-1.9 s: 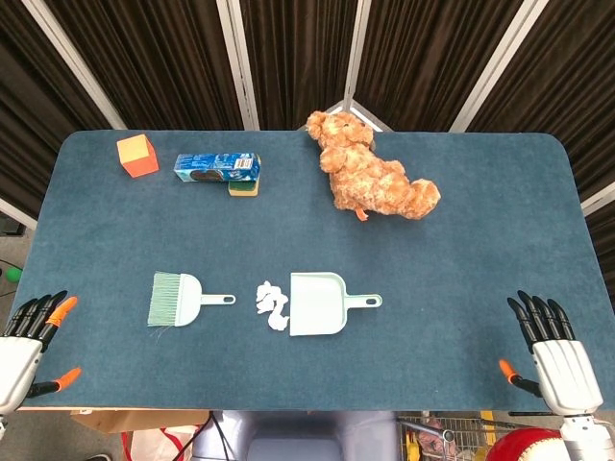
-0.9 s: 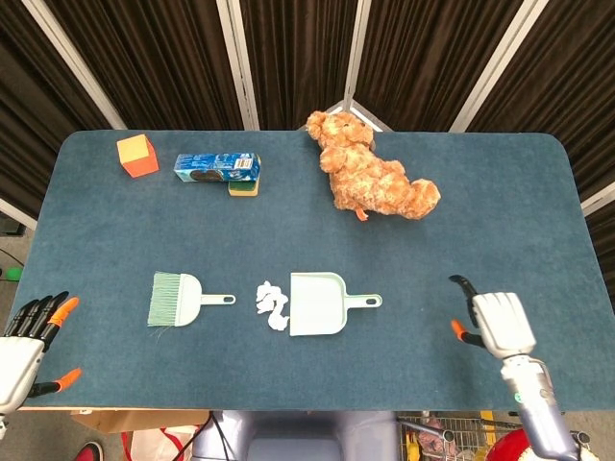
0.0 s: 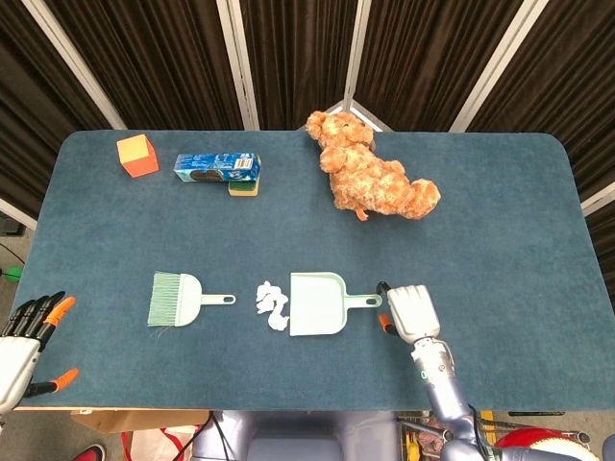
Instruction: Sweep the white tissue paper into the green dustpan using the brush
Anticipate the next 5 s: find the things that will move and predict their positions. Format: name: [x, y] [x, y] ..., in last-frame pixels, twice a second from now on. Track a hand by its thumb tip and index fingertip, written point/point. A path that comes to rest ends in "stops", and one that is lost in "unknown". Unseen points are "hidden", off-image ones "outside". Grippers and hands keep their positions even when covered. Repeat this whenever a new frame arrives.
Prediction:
green dustpan: [325, 303] [325, 303] [325, 303] [327, 302] [333, 295] [338, 289] [339, 292] [338, 297] stops
left robot hand: [77, 371]/[74, 299] [77, 371]/[73, 299] [77, 371]/[74, 299] [84, 363]/[85, 292] [106, 336]/[116, 266] [142, 310]/[157, 255] [176, 306]/[190, 267] [195, 308]/[209, 274] [206, 311]/[217, 284] [208, 308]/[215, 288] [217, 303]/[222, 285]
right robot hand: [381, 317]/[379, 288] [374, 310]/[371, 283] [370, 312]/[367, 289] [371, 311]/[369, 289] [377, 302]/[374, 281] [382, 296]/[379, 275] stops

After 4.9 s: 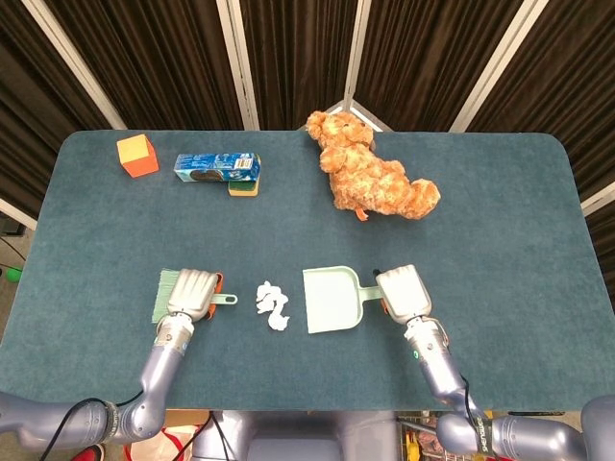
green hand brush: [187, 298] [213, 291] [239, 297] [273, 298] [306, 294] [320, 288] [304, 297] [307, 310] [328, 296] [338, 283] [338, 271]
green dustpan: [340, 299] [341, 300] [347, 295] [347, 295] [352, 291] [358, 288] [362, 292] [360, 295] [361, 296] stops
white crumpled tissue: [273, 305] [273, 305] [273, 305] [278, 306] [304, 308] [327, 305] [328, 306] [327, 306] [341, 302] [351, 300] [353, 300]
left robot hand: [213, 305]/[219, 287] [232, 297]/[235, 280] [255, 303]/[258, 286] [289, 303]/[292, 286] [321, 298]/[323, 281] [332, 288]/[333, 271] [313, 296]/[312, 278] [315, 310]/[314, 293] [334, 295]/[332, 279] [344, 283]/[341, 266] [344, 272]/[341, 253]
right robot hand: [383, 301]/[378, 279] [382, 299]/[375, 276] [386, 295]/[380, 272] [385, 295]/[379, 272] [391, 292]/[385, 268] [396, 290]/[391, 266] [401, 293]/[395, 269] [399, 296]/[393, 272] [399, 296]/[393, 272] [401, 298]/[395, 273] [404, 301]/[399, 273]

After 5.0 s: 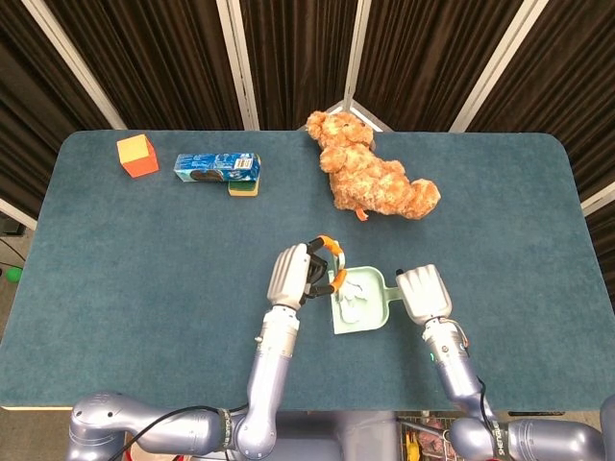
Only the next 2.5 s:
green hand brush: [338, 271] [313, 249] [265, 243] [227, 253] [259, 269] [259, 269]
left robot hand: [344, 272]/[341, 253] [319, 255]/[317, 237] [271, 252]/[277, 232] [222, 263]/[238, 233] [207, 284]/[229, 220] [186, 301]/[198, 230]
right robot hand: [404, 301]/[399, 273] [409, 301]/[397, 259] [414, 302]/[399, 254] [420, 303]/[403, 253] [429, 304]/[411, 253] [441, 305]/[430, 253]

